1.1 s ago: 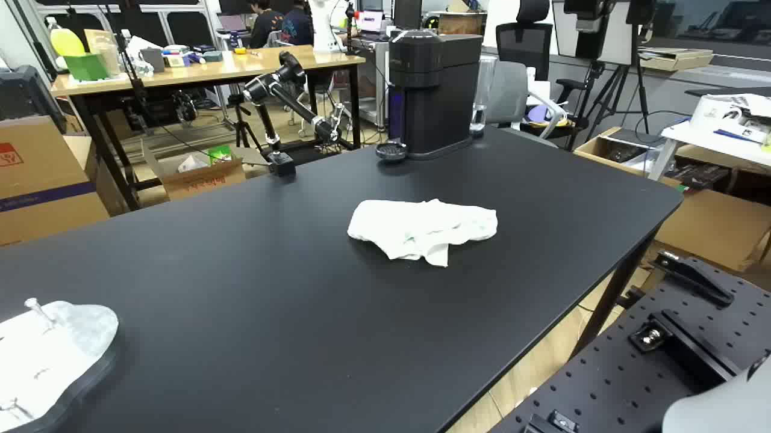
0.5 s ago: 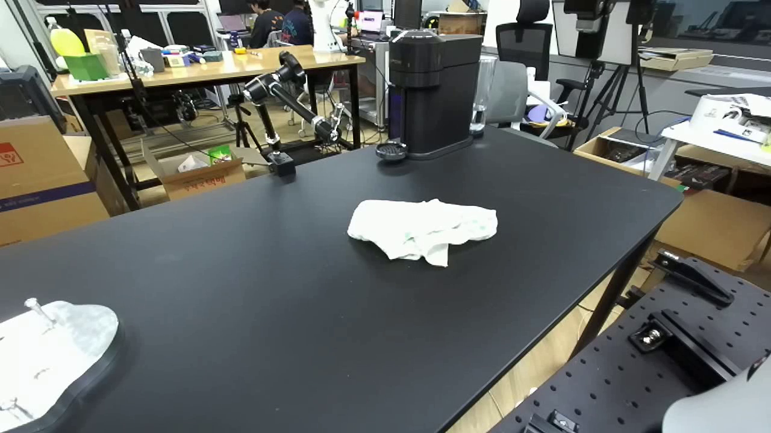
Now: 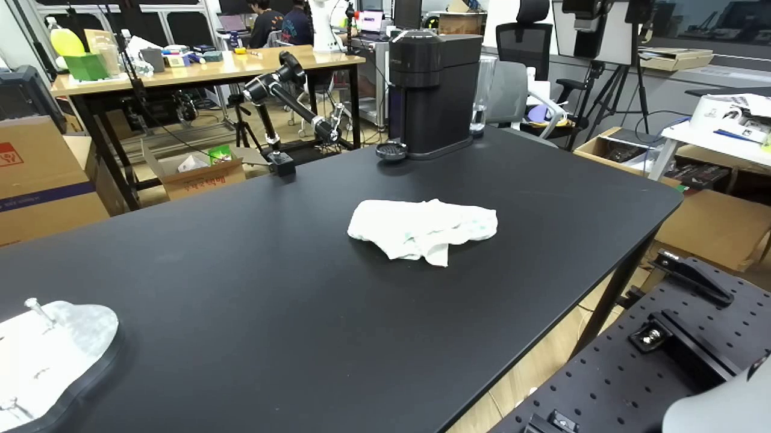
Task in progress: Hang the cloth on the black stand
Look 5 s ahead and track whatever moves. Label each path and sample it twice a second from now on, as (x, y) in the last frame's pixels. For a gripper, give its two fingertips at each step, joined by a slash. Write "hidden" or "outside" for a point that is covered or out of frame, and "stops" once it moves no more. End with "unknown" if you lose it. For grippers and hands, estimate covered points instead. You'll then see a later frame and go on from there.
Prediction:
white cloth with green pattern: (422, 229) (422, 229) (422, 229) (422, 229) (422, 229) (422, 229) (422, 229) (422, 229) (423, 224) (429, 207) (392, 136)
gripper: (631, 19)/(586, 52) (562, 35)/(520, 63) (491, 94)/(469, 124) (480, 98)/(463, 128) (462, 149)/(452, 179) (447, 179)/(443, 207) (441, 190)/(439, 216) (438, 202)/(437, 213) (439, 207)/(439, 207) (433, 158)/(433, 159) (400, 64)/(400, 64)

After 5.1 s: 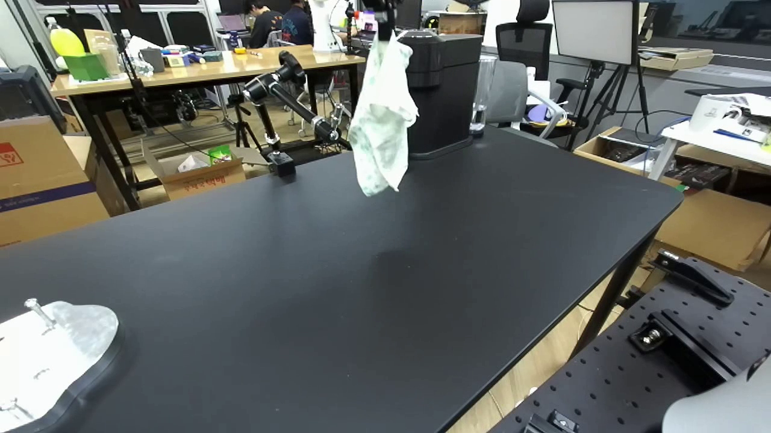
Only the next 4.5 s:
white cloth with green pattern: (382, 117) (340, 76) (302, 51) (311, 68) (319, 86) (331, 108) (350, 138) (342, 141) (344, 148) (348, 178)
gripper: (386, 37)/(386, 37) outside outside outside outside (356, 35)/(355, 35) (356, 61)/(356, 61) (337, 67)/(336, 67) (341, 65)/(341, 65) (362, 63)/(348, 67)

